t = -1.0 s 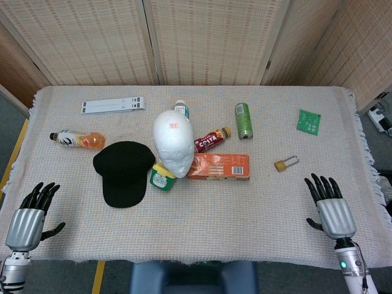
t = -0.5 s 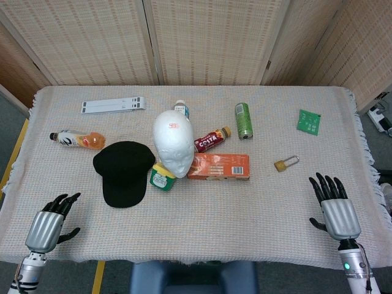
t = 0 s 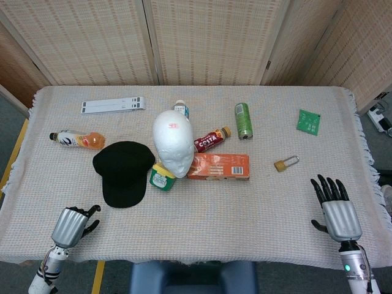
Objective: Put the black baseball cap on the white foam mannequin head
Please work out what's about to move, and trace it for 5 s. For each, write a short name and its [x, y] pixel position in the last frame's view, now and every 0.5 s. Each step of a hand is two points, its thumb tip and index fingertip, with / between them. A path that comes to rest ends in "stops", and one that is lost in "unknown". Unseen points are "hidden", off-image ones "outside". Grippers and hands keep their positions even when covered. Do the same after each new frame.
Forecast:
black baseball cap: [124, 171] [124, 171] [124, 171] [123, 168] [124, 167] [124, 160] [124, 148] [123, 144] [123, 135] [134, 112] [172, 78]
left hand: [99, 221]/[99, 209] [122, 219]/[128, 206] [124, 210]/[130, 200] [121, 204]/[126, 194] [121, 201]/[125, 190] [118, 192]/[119, 181] [116, 178]/[115, 168] [112, 170]/[111, 161] [104, 150]/[100, 143] [113, 124]/[110, 117] [141, 93]/[138, 86]
right hand: [312, 221]/[311, 179] [315, 223]/[314, 181] [317, 223]/[317, 181] [317, 224]/[316, 182] [316, 226]/[315, 183] [317, 227]/[315, 184] [317, 228]/[314, 185] [316, 230]/[313, 187] [314, 231]/[310, 188] [316, 230]/[313, 187] [322, 227]/[320, 183]

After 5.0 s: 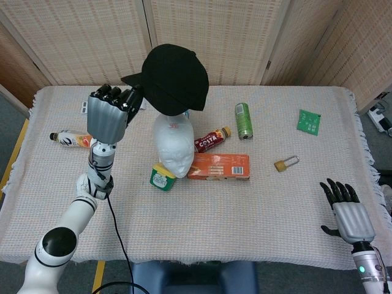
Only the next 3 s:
black baseball cap: [172, 78] [188, 127] [178, 115] [175, 124] [171, 141] [168, 144] [168, 145]
left hand: [141, 93]/[138, 86] [156, 121]/[155, 115] [142, 129]/[141, 122] [140, 151]/[140, 145] [138, 162]/[137, 156] [136, 171]/[138, 160] [99, 186]/[92, 154]

